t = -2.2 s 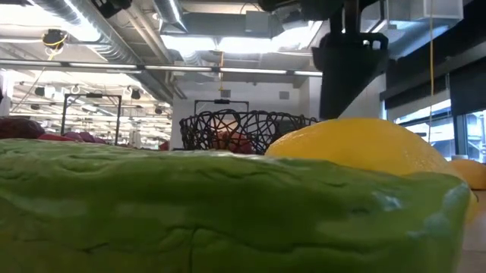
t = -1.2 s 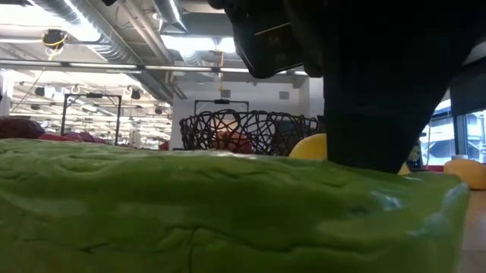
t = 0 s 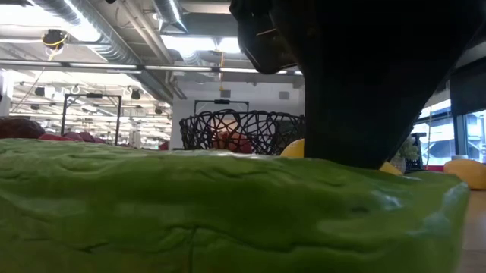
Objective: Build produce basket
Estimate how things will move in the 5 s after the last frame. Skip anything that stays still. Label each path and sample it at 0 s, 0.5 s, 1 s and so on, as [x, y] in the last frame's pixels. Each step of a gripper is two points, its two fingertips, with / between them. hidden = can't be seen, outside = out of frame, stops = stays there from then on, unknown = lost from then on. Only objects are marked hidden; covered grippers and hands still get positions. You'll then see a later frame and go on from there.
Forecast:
yellow lemon: [340, 174] [340, 172] [299, 111] [261, 39] [261, 65] [271, 114] [274, 148] [271, 152] [269, 144] [270, 151] [270, 159]
robot's left gripper: outside outside outside [146, 5]/[146, 5] [153, 14]/[153, 14] [159, 22]/[159, 22] [164, 32]/[164, 32] stops
robot's right gripper: [293, 235]/[322, 221] [301, 229]/[316, 221] [271, 133]/[297, 140] [241, 49]/[268, 61] [242, 64]/[262, 69] [256, 129]/[271, 131] [257, 162]/[273, 165] [250, 170]/[272, 176] [248, 150]/[271, 155] [250, 156]/[273, 161] [248, 163]/[270, 167]

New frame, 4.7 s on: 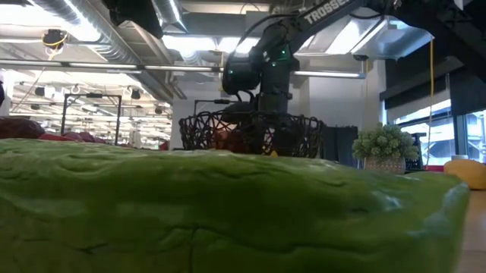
robot's left gripper: [164, 34]/[164, 34] [164, 34]/[164, 34] [162, 36]/[162, 36] [158, 40]/[158, 40] [146, 50]/[146, 50] [111, 59]/[111, 59] [95, 49]/[95, 49] [89, 45]/[89, 45] [95, 46]/[95, 46] stops
robot's right gripper: [253, 164]/[276, 168] [250, 163]/[274, 168] [248, 159]/[272, 163] [252, 144]/[277, 147] [240, 102]/[263, 107] [212, 16]/[230, 41] outside/[229, 31] [225, 142]/[232, 141] [240, 187]/[245, 178] [244, 195]/[245, 192] [237, 189]/[238, 189]

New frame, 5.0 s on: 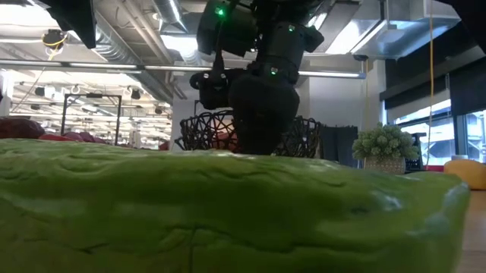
orange carrot: hidden [207, 127] [204, 49] [224, 63] [243, 89] [262, 137] hidden hidden hidden hidden hidden
robot's left gripper: [95, 46]/[95, 46] [95, 46]/[95, 46] [95, 46]/[95, 46] [104, 46]/[104, 46] [115, 51]/[115, 51] [119, 54]/[119, 54] [122, 57]/[122, 57] [122, 58]/[122, 58] [122, 58]/[122, 58] [122, 58]/[122, 58] [119, 55]/[119, 55]
robot's right gripper: [237, 189]/[238, 189] [206, 130]/[207, 132] [203, 50]/[205, 52] [221, 50]/[223, 51] [242, 89]/[243, 90] [255, 138]/[257, 139] [267, 162]/[268, 162] [260, 162]/[267, 164] [260, 161]/[268, 163] [258, 151]/[266, 152] [237, 96]/[245, 100]

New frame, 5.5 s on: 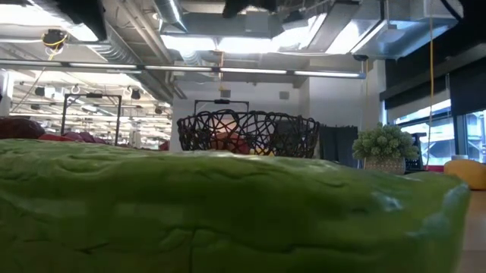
wrinkled green gourd: [216, 220] [216, 220] [216, 220] [216, 220] [216, 220] [216, 220] [216, 220] [218, 222] [224, 227] [211, 206] [217, 194]
robot's left gripper: [107, 37]/[107, 37] [94, 11]/[94, 11] [88, 4]/[88, 4] stops
robot's right gripper: outside/[226, 10] outside outside outside/[247, 31] outside/[248, 35] [165, 18]/[215, 117] [123, 125]/[198, 193] [119, 126]/[203, 197] [125, 221]/[212, 257] [178, 192]/[228, 219] [183, 123]/[225, 154]

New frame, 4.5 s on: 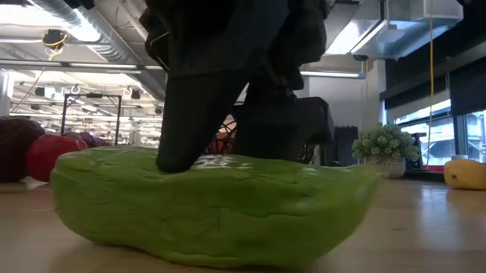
wrinkled green gourd: [211, 206] [217, 194] [220, 191] [215, 192] [191, 195] [180, 196] [182, 196] [213, 149] [240, 94] [244, 62] [251, 64]
robot's left gripper: [92, 3]/[92, 3] [92, 3]/[92, 3] [92, 3]/[92, 3] [92, 3]/[92, 3] [92, 3]/[92, 3] [92, 3]/[92, 3] [92, 3]/[92, 3] [92, 3]/[92, 3] [105, 12]/[105, 12] [123, 25]/[123, 25] [140, 41]/[140, 41]
robot's right gripper: [178, 192]/[228, 219] [183, 123]/[225, 154] [189, 126]/[227, 152] [184, 162]/[229, 184] [147, 195]/[201, 213] [158, 209]/[194, 220] [170, 206]/[188, 212] [210, 156]/[222, 162] [233, 77]/[241, 84] [244, 52]/[249, 58] [251, 50]/[255, 53]

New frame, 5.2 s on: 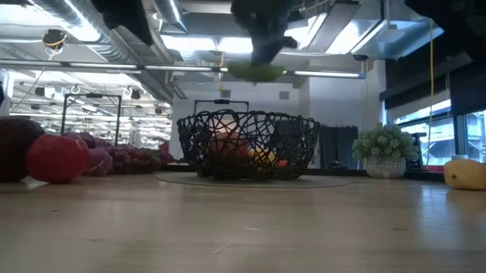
wrinkled green gourd: [256, 71] [263, 104] [270, 136] [273, 152] stops
robot's left gripper: [156, 42]/[156, 42] [169, 53]/[169, 53] [168, 54]/[168, 54] [168, 54]/[168, 54] [165, 56]/[165, 56] [132, 74]/[132, 74] [100, 79]/[100, 79] [77, 74]/[77, 74] [63, 68]/[63, 68] [51, 63]/[51, 63] [54, 64]/[54, 64]
robot's right gripper: [255, 66]/[258, 68] [262, 111]/[265, 112] [263, 141]/[267, 142] [262, 149]/[269, 151] [262, 138]/[270, 141] [263, 90]/[270, 93] [256, 40]/[256, 50] outside/[243, 6] outside/[226, 4] [226, 1]/[222, 14] outside/[210, 6]

